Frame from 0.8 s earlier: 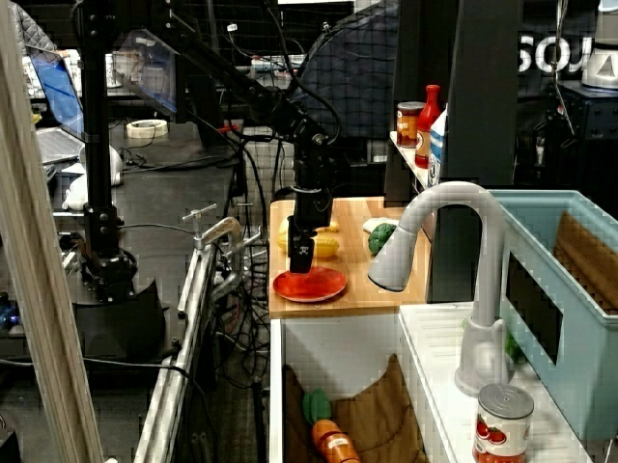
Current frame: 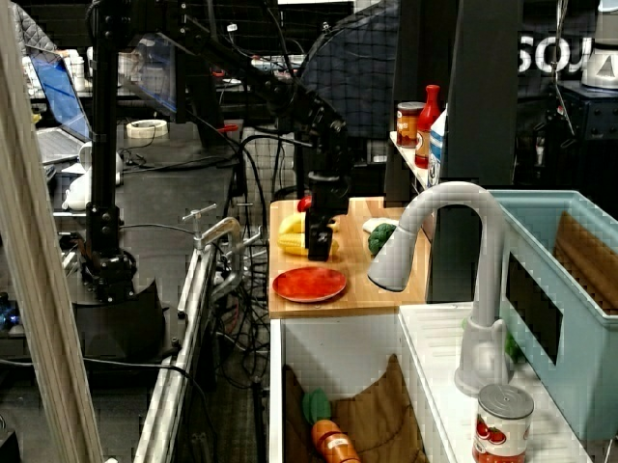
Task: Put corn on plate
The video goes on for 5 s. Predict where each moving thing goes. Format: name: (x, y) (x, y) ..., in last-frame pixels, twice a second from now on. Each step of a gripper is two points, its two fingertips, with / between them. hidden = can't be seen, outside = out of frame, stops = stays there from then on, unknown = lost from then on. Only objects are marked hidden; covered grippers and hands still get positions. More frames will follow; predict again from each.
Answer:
yellow corn cob: (308, 245) (308, 245) (308, 245) (308, 245) (308, 245) (306, 245) (303, 245) (307, 251) (315, 244) (303, 249) (292, 255)
black robot gripper: (318, 259)/(322, 246) (321, 225)/(324, 213) (323, 214)/(326, 205) (320, 233)/(326, 221) (316, 242)/(324, 229) (311, 253)/(319, 237) (309, 259)/(317, 245) (315, 265)/(320, 250) (324, 260)/(330, 246) (313, 265)/(319, 251) (302, 270)/(307, 256)

